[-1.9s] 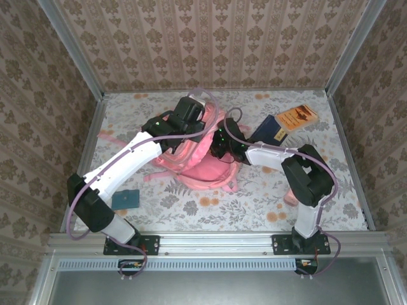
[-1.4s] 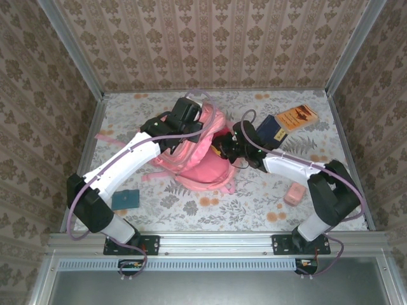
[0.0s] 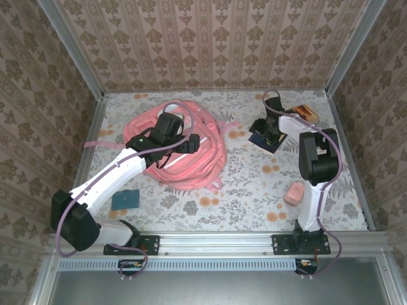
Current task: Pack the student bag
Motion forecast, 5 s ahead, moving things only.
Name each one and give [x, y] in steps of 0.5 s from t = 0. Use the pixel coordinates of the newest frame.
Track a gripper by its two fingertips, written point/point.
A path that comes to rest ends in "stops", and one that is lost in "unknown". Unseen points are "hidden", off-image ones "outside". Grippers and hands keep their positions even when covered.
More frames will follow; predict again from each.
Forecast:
dark blue book: [269, 134] [262, 148] [257, 167] [255, 176] [255, 177] [256, 177] [256, 176] [256, 176] [258, 173] [239, 157] [234, 145]
robot's left gripper: [171, 139]/[194, 140] [180, 140]/[202, 142] [202, 143]/[222, 145] [226, 159]/[237, 158] [237, 173]/[245, 172] [240, 175]/[245, 174] [240, 175]/[244, 174] [240, 175]/[244, 174] [233, 164]/[245, 163] [212, 152]/[229, 146] [221, 148]/[231, 139]
robot's right gripper: [254, 132]/[267, 141] [250, 142]/[263, 150] [240, 179]/[255, 184] [256, 165]/[269, 172] [266, 170]/[276, 176] [264, 175]/[273, 179] [265, 174]/[272, 177] [267, 173]/[269, 174] [267, 167]/[267, 167] [251, 151]/[251, 151] [243, 136]/[243, 136]

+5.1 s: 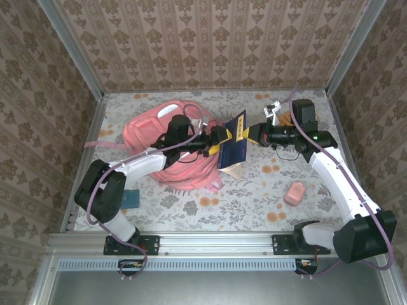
dark blue book: [233, 143] [232, 141] [231, 141] [221, 136] [212, 126] [215, 119] [218, 118] [218, 119] [224, 121] [239, 129] [254, 137]
robot's left gripper: [222, 147]/[231, 137] [226, 140]/[230, 133] [224, 137]/[225, 135] [212, 132]/[213, 131] [201, 123]/[202, 122] [207, 116]/[207, 114] [210, 118]/[211, 117] [209, 119]/[209, 117] [206, 123]/[209, 117] [187, 137]/[202, 128] [182, 141]/[204, 142]
robot's right gripper: [243, 135]/[243, 135] [243, 134]/[243, 134] [245, 134]/[245, 134] [246, 138]/[254, 147] [234, 135]/[238, 150] [229, 127]/[230, 144] [225, 128]/[226, 142] [228, 124]/[228, 134] [231, 131]/[231, 132] [256, 138]/[256, 139] [265, 146]/[267, 147]

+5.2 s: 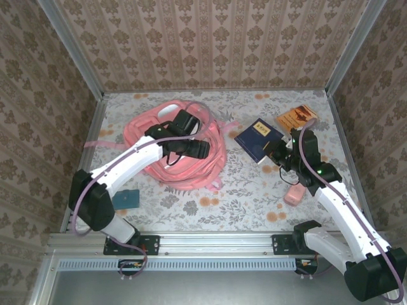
pink backpack: [176, 144] [176, 144] [176, 144] [182, 146] [188, 148] [192, 150] [193, 150] [194, 151] [195, 151] [191, 150] [186, 149]
dark blue book: [259, 140] [260, 142] [259, 142] [256, 144] [253, 146] [240, 150] [219, 150] hidden hidden hidden hidden
robot's left gripper: [186, 147]/[204, 151] [192, 152]/[203, 157] [192, 154]/[200, 160] [195, 155]/[198, 158] [193, 135]/[194, 136] [200, 127]/[200, 127] [204, 128]/[204, 128] [205, 129]/[205, 129] [204, 129]/[204, 129] [201, 132]/[201, 132] [180, 140]/[199, 143]
robot's right gripper: [266, 147]/[267, 148] [267, 148]/[268, 149] [266, 149]/[267, 150] [266, 149]/[267, 150] [266, 152]/[267, 153] [248, 158]/[249, 159] [230, 157]/[231, 158] [218, 150]/[219, 151] [208, 143]/[213, 151] [227, 156]/[230, 160] [257, 143]/[268, 154]

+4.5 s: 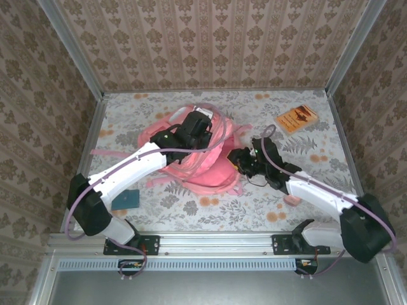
pink backpack: [191, 150] [186, 149] [182, 148] stops
orange paperback book: [297, 119] [297, 119] [297, 119] [293, 123] [289, 129] [265, 152] [259, 169] [259, 174] stops
robot's left gripper: [200, 132]/[200, 132] [180, 139]/[199, 143] [170, 141]/[193, 141] [171, 142]/[194, 141] [173, 144]/[195, 143] [176, 147]/[198, 145] [185, 145]/[206, 143] [225, 152]/[239, 151] [243, 170]/[251, 170] [245, 175]/[250, 175] [245, 174]/[250, 175]
robot's right gripper: [227, 156]/[230, 160] [257, 143]/[268, 153] [274, 117]/[287, 129] [279, 112]/[288, 124] [275, 125]/[284, 136] [251, 155]/[261, 164] [251, 175]/[265, 183] [266, 168]/[279, 174] [265, 173]/[274, 177] [264, 175]/[271, 178] [267, 172]/[270, 174]

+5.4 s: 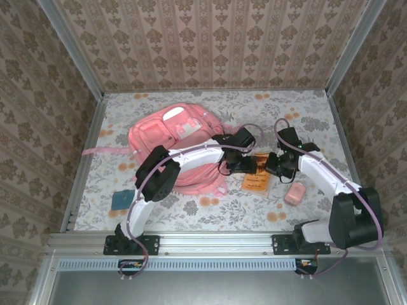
orange paperback book: [258, 173] [250, 158] [237, 149] [235, 144] [221, 134] [218, 126] [221, 127] [224, 129] [234, 135] [252, 142] [258, 144]
robot's left gripper: [242, 171]/[252, 172] [213, 142]/[232, 139] [222, 146]/[235, 141] [230, 139]/[233, 138] [216, 131]/[218, 129] [211, 123]/[213, 121] [212, 120]/[213, 118] [210, 126]/[212, 119] [187, 139]/[202, 128] [184, 143]/[206, 145] [203, 149]/[217, 157]
robot's right gripper: [269, 171]/[269, 171] [262, 156]/[262, 156] [249, 146]/[249, 146] [247, 145]/[249, 146] [244, 143]/[252, 155] [230, 136]/[233, 153] [225, 129]/[224, 145] [228, 132]/[227, 135] [242, 140]/[243, 143] [258, 145]/[260, 148] [263, 148]/[265, 151]

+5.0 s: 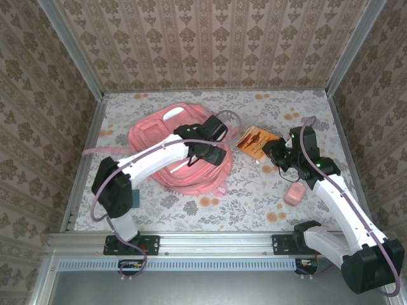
pink backpack: [181, 148] [181, 148] [181, 148] [181, 146] [185, 148] [188, 149] stops
orange paperback book: [258, 144] [259, 144] [259, 144] [261, 146] [246, 146] [231, 146] [222, 146] hidden hidden hidden hidden
robot's left gripper: [203, 149]/[218, 157] [200, 158]/[208, 164] [200, 159]/[205, 163] [196, 145]/[197, 146] [196, 131]/[196, 132] [200, 129]/[200, 129] [200, 130]/[200, 130] [200, 130]/[200, 130] [196, 130]/[196, 130] [197, 130]/[197, 130] [202, 133]/[202, 133]
robot's right gripper: [263, 148]/[265, 151] [264, 149]/[266, 151] [264, 149]/[266, 152] [265, 151]/[268, 153] [255, 148]/[257, 150] [240, 156]/[242, 158] [220, 149]/[221, 151] [204, 144]/[207, 148] [206, 143]/[211, 150] [201, 147]/[204, 151] [233, 149]/[236, 155]

